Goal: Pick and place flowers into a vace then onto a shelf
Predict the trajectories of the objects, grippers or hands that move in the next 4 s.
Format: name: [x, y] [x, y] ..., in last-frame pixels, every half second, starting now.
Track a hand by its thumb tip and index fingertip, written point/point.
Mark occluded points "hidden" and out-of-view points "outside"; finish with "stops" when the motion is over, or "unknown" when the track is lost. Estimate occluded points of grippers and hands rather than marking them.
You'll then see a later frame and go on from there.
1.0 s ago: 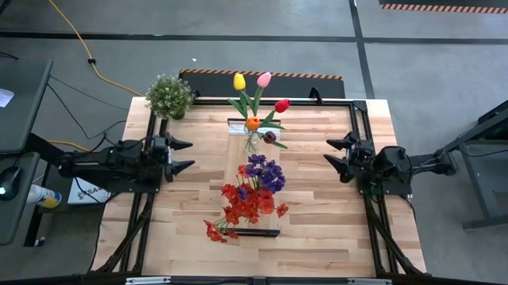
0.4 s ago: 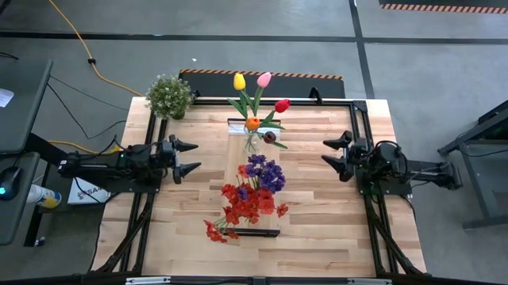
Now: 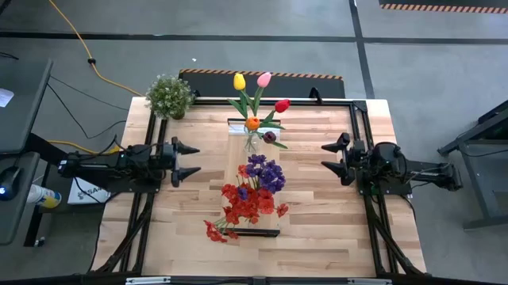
human hand: outside outside outside outside outside [0, 192]/[9, 187] [0, 183]/[4, 174] [0, 178]/[3, 168] [0, 178]/[4, 169]

